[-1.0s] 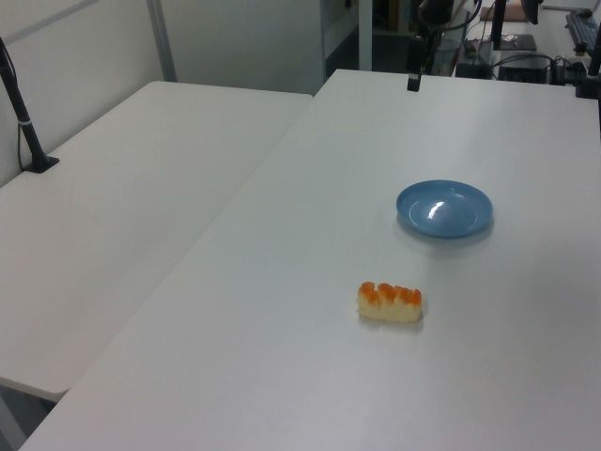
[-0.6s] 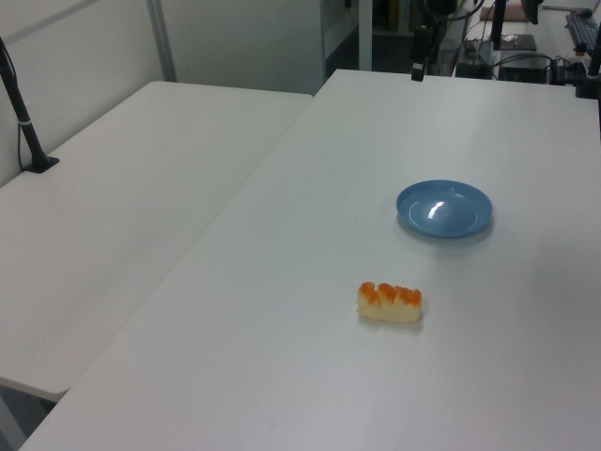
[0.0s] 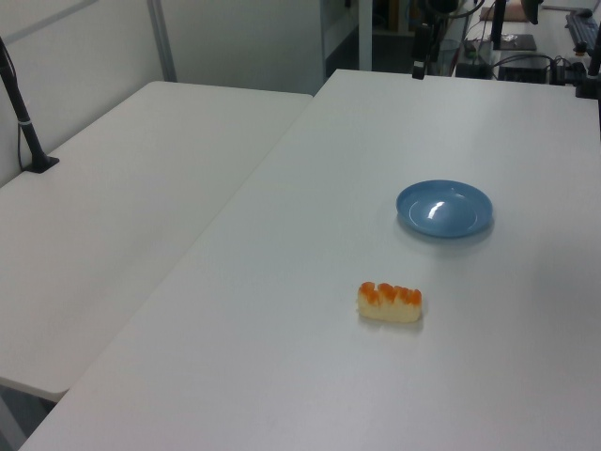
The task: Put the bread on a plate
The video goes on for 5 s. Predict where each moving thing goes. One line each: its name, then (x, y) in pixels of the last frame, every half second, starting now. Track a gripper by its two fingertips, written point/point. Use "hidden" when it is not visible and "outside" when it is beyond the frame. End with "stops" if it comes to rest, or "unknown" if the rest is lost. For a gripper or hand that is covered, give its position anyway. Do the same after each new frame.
bread roll with orange top: (390, 303) (390, 303) (390, 303) (390, 303) (390, 303) (390, 303) (390, 303) (390, 303) (388, 304) (388, 261) (404, 197)
gripper: (430, 62)/(418, 79) (429, 65)/(417, 82) (417, 97)/(409, 116) (409, 140)/(403, 163) (403, 187)/(399, 213) (400, 239)/(397, 270) (393, 278)/(389, 312) (393, 293)/(389, 328) (390, 308)/(389, 319) (390, 269)/(388, 279) (407, 198)/(407, 207)

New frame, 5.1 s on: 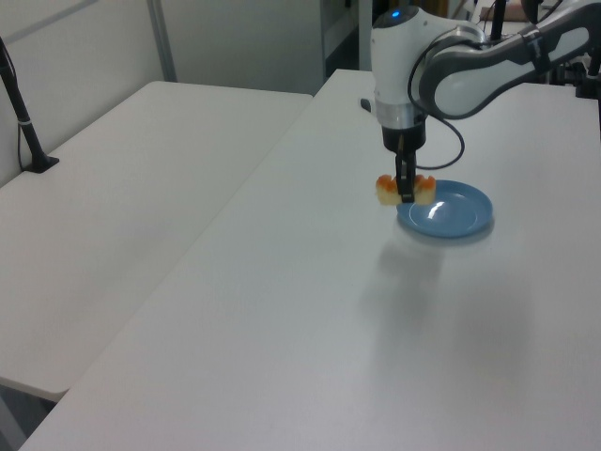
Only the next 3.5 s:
bread roll with orange top: (406, 190) (424, 173) (433, 192) (432, 199) (434, 205) stops
gripper: (408, 193)/(408, 202) (427, 175)/(426, 184) (433, 195)/(433, 205) (434, 195)/(433, 214) (432, 184)/(430, 210) (417, 127)/(410, 150) (411, 90)/(402, 109) (416, 85)/(407, 104)

